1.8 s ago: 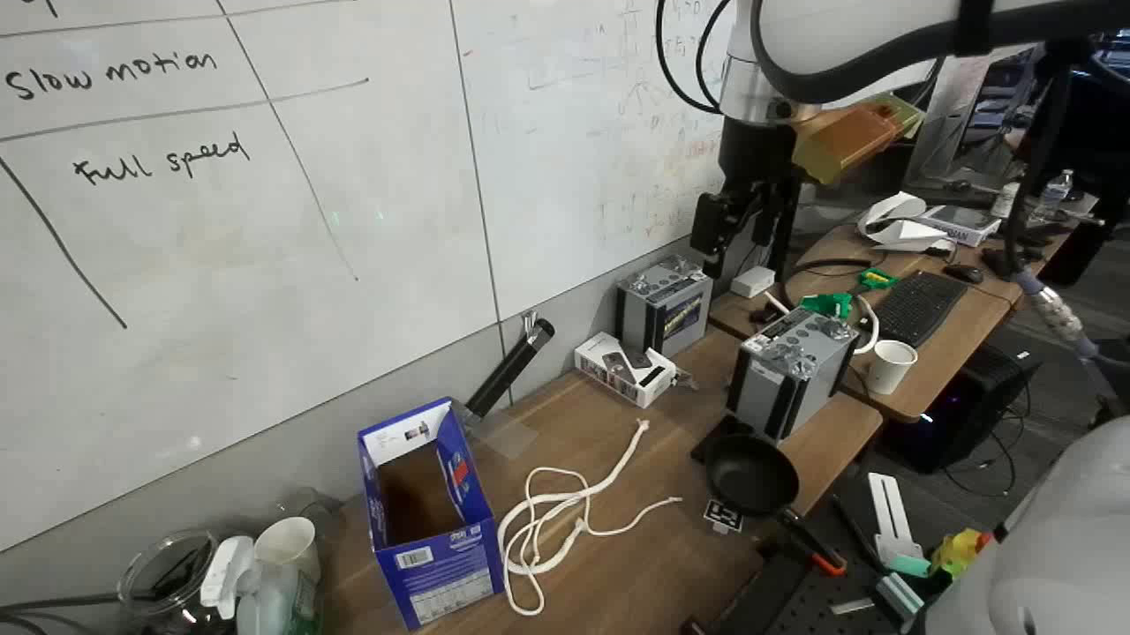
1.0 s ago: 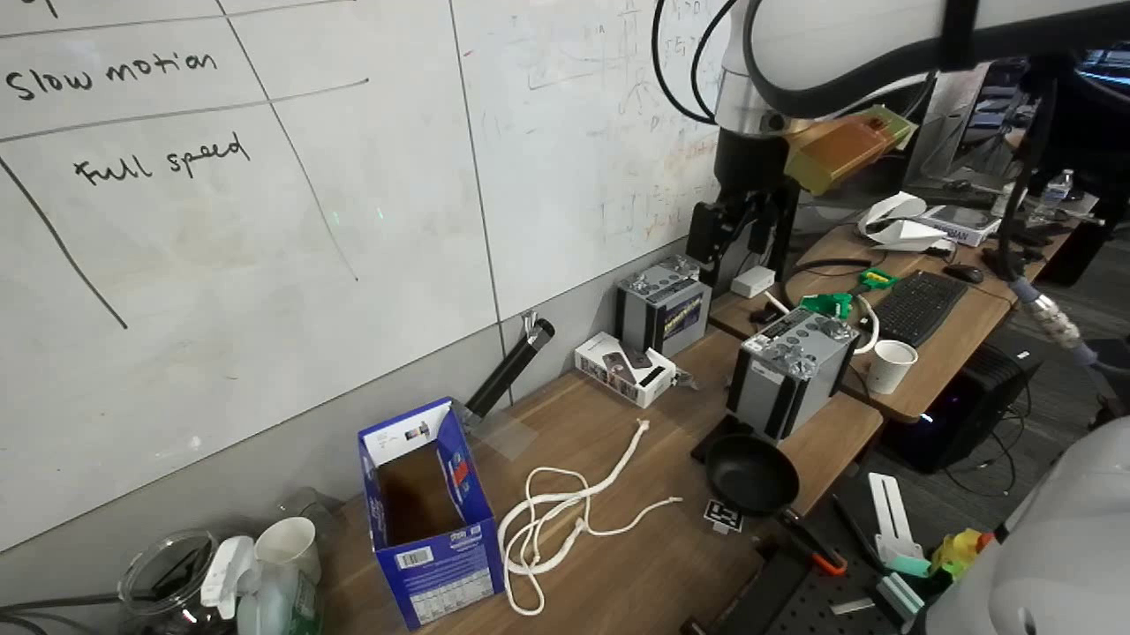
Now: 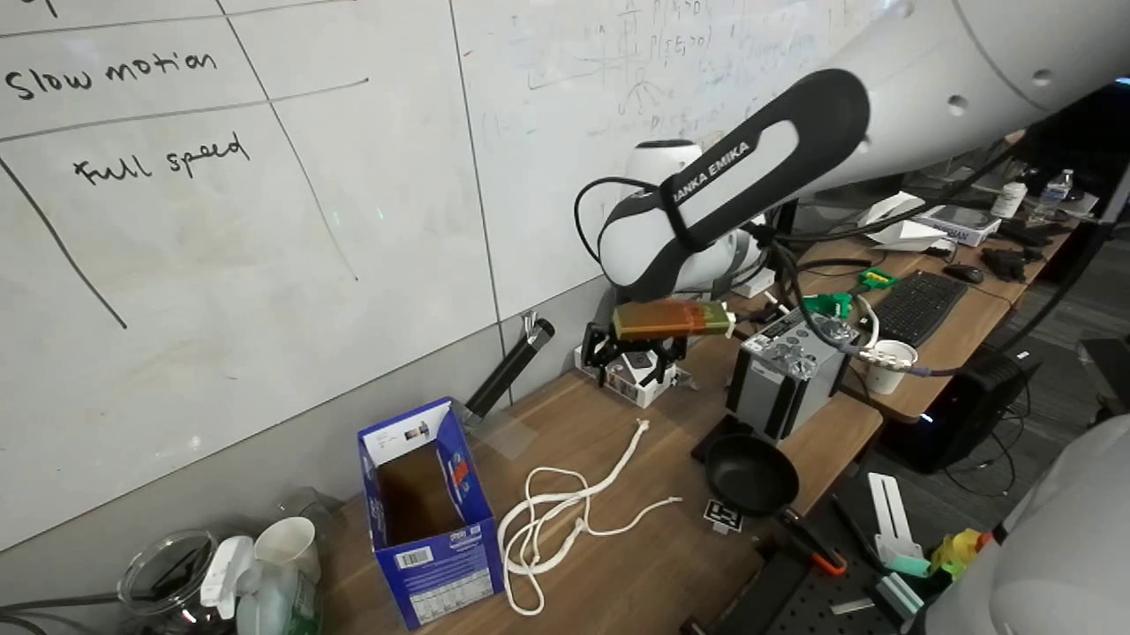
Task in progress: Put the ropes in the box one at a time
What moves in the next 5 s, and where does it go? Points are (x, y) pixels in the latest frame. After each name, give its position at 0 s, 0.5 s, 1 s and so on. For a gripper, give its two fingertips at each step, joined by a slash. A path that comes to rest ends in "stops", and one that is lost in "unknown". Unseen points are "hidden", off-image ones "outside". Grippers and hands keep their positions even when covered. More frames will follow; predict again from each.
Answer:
gripper: (658, 376)/(605, 382) (622, 419)/(571, 410) (587, 448)/(541, 436) (564, 485)/(518, 475) (557, 506)/(511, 498) (558, 518)/(512, 510) (559, 521)/(514, 515) (563, 524)/(518, 518) (564, 524)/(519, 519) stops

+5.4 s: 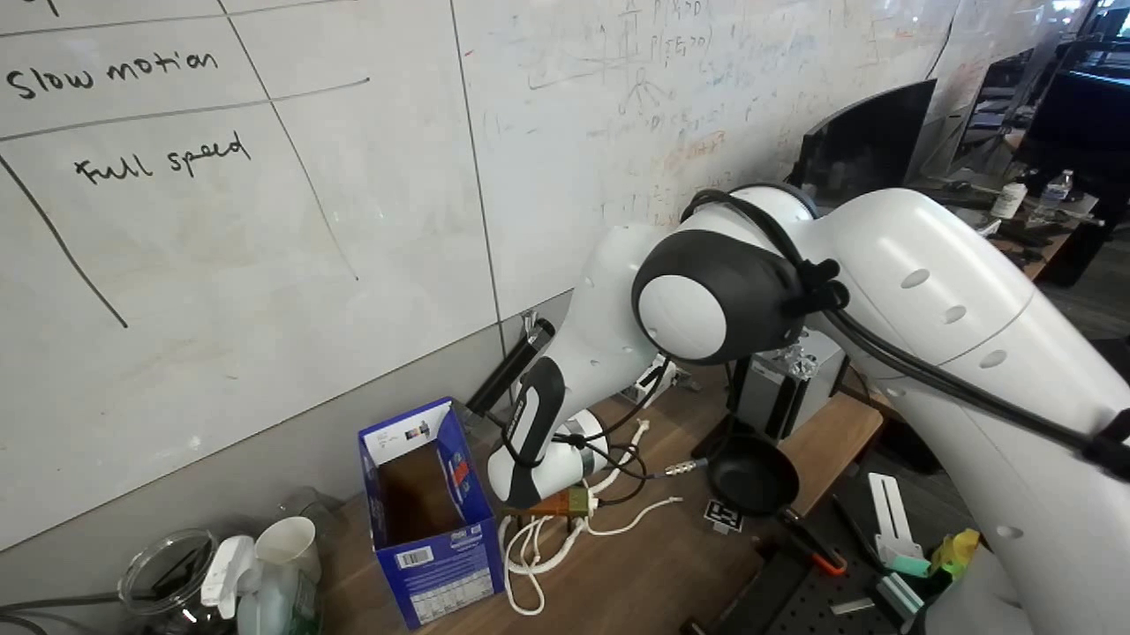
thin white rope: (561, 533) (561, 533) (561, 534) (565, 528) (555, 490) (538, 436) (486, 411) (444, 409) (428, 444) (431, 472) (439, 480)
gripper: (568, 526)/(523, 526) (555, 526)/(528, 526) (541, 525)/(535, 525) (548, 517)/(542, 517) (546, 462)/(540, 463) (508, 379)/(500, 380) (451, 334)/(443, 335) (402, 341)/(393, 343) (375, 403)/(366, 406) (380, 450)/(372, 454) (392, 471)/(384, 474)

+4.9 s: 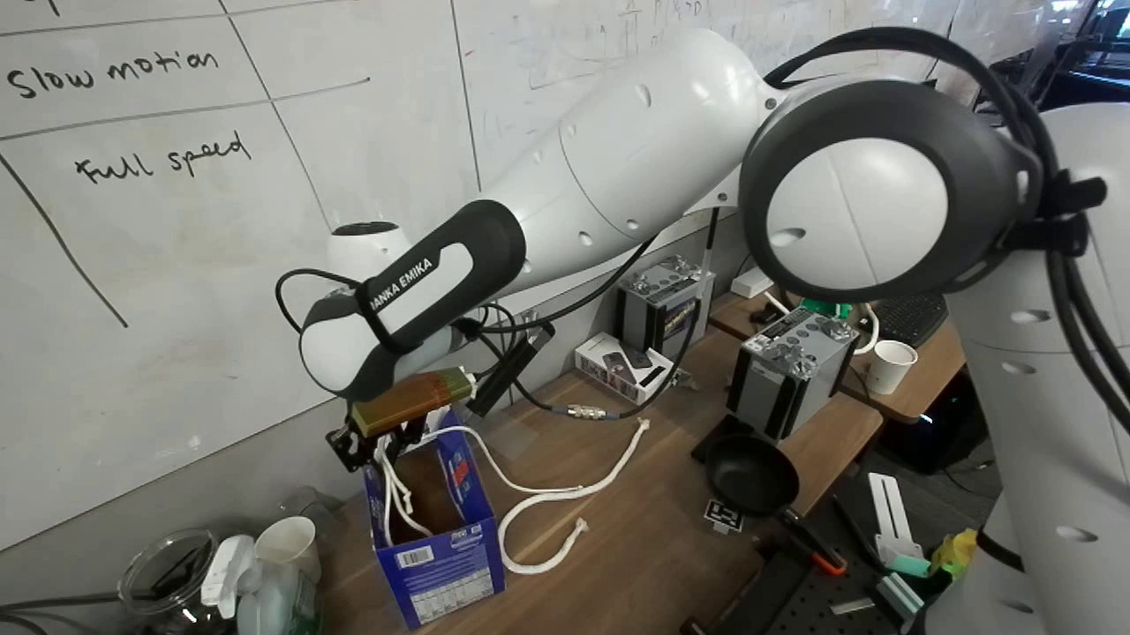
thin white rope: (438, 480) (454, 478) (477, 471) stops
gripper: (389, 468)/(381, 472) (395, 473)/(387, 477) (415, 459)/(378, 477) (460, 427)/(406, 445) (515, 421)/(461, 430) (550, 440)/(496, 439) (578, 447)/(533, 433) (586, 460)/(550, 438) (578, 479)/(549, 455) (577, 501)/(550, 476) (580, 509)/(554, 483)

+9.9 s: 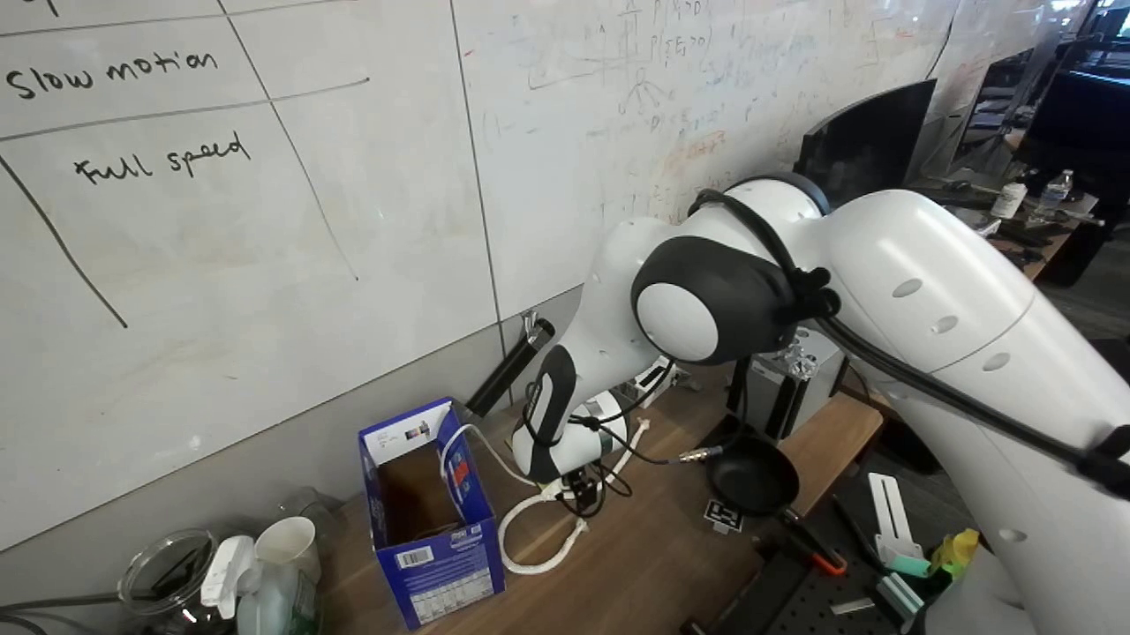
thin white rope: (477, 471) (477, 473) (473, 469) (470, 466) (461, 445) (430, 435) (419, 408) (410, 408) (399, 428) (391, 464) (396, 492)
thick white rope: (567, 503) (567, 504) (559, 497) (550, 489) (505, 408) (447, 362) (409, 346) (387, 344) (375, 373) (360, 419) (365, 453)
gripper: (583, 507)/(562, 482) (573, 498)/(565, 489) (571, 493)/(568, 489) (557, 450)/(553, 446) (511, 377)/(505, 373) (447, 303)/(440, 299) (407, 281)/(399, 277) (391, 274)/(382, 270) (381, 302)/(373, 298) (357, 346)/(348, 343) (363, 389)/(353, 387)

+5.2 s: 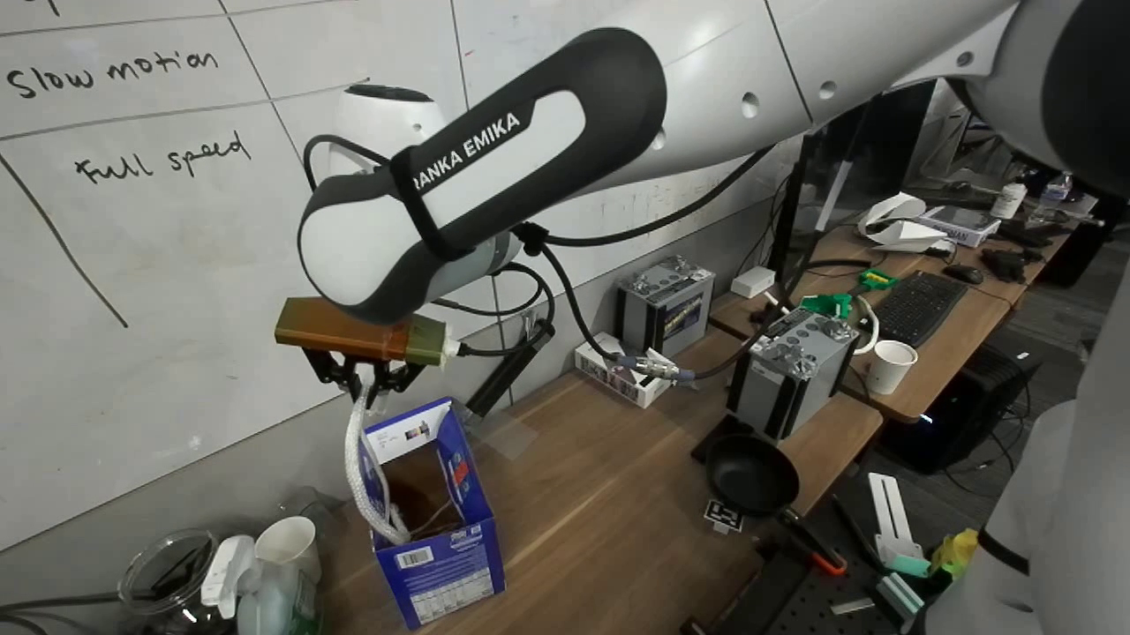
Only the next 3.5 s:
thin white rope: (401, 501) (407, 506) (422, 500) (431, 500) (440, 512) stops
thick white rope: (371, 464) (386, 469) (406, 471) (418, 480) (417, 498) stops
gripper: (371, 403)/(361, 402) (388, 426)/(378, 425) (413, 431)/(404, 431) (420, 426)/(412, 426) (425, 423)/(392, 423) (468, 413)/(404, 430) (562, 388)/(501, 422) (647, 373)/(587, 413)

